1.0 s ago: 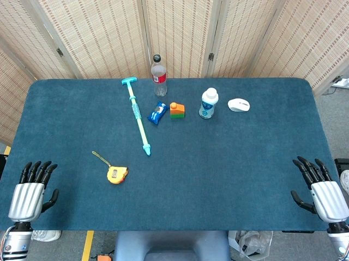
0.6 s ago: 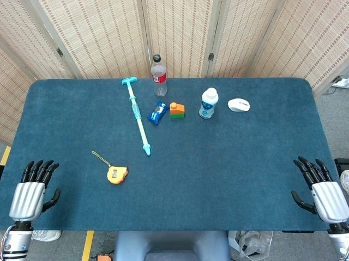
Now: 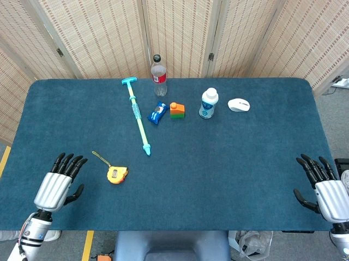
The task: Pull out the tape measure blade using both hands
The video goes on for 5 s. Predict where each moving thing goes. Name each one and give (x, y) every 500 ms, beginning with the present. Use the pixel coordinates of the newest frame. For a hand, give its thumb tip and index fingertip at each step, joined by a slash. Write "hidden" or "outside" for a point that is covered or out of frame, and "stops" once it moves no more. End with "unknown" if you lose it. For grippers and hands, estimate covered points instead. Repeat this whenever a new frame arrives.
yellow tape measure: (117, 175) (117, 175) (117, 175) (119, 174) (119, 172) (119, 172) (120, 172) (122, 171) (131, 166) (148, 167) (159, 169)
left robot hand: (82, 185)/(87, 159) (111, 191)/(122, 164) (116, 187)/(127, 161) (113, 182)/(123, 158) (112, 180)/(121, 158) (113, 179)/(121, 162) (114, 180)/(122, 162) (116, 180)/(124, 161) (125, 176)/(132, 156) (142, 176)/(149, 155) (152, 178)/(160, 157)
right robot hand: (295, 189)/(297, 158) (297, 190)/(300, 159) (298, 190)/(300, 159) (299, 190)/(302, 159) (298, 190)/(301, 159) (299, 190)/(302, 159) (298, 189)/(301, 158) (279, 184)/(276, 160) (236, 175)/(228, 157) (199, 168)/(192, 155) (182, 169)/(176, 157)

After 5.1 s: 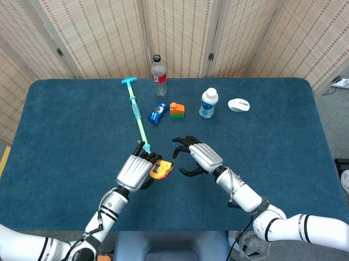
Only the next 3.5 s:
yellow tape measure: (160, 169) (161, 169) (160, 170) (158, 169) (158, 169) (153, 166) (141, 164) (132, 163)
left robot hand: (154, 178)/(161, 158) (155, 178)/(162, 158) (153, 178)/(161, 158) (152, 177)/(159, 157) (151, 177)/(158, 157) (147, 176)/(153, 156) (135, 173)/(140, 153) (127, 172)/(131, 152)
right robot hand: (179, 169)/(174, 158) (177, 170)/(173, 161) (174, 171)/(171, 164) (174, 169)/(174, 166) (173, 169)/(173, 166) (178, 167)/(178, 165) (194, 167)/(194, 165) (218, 169)/(218, 166)

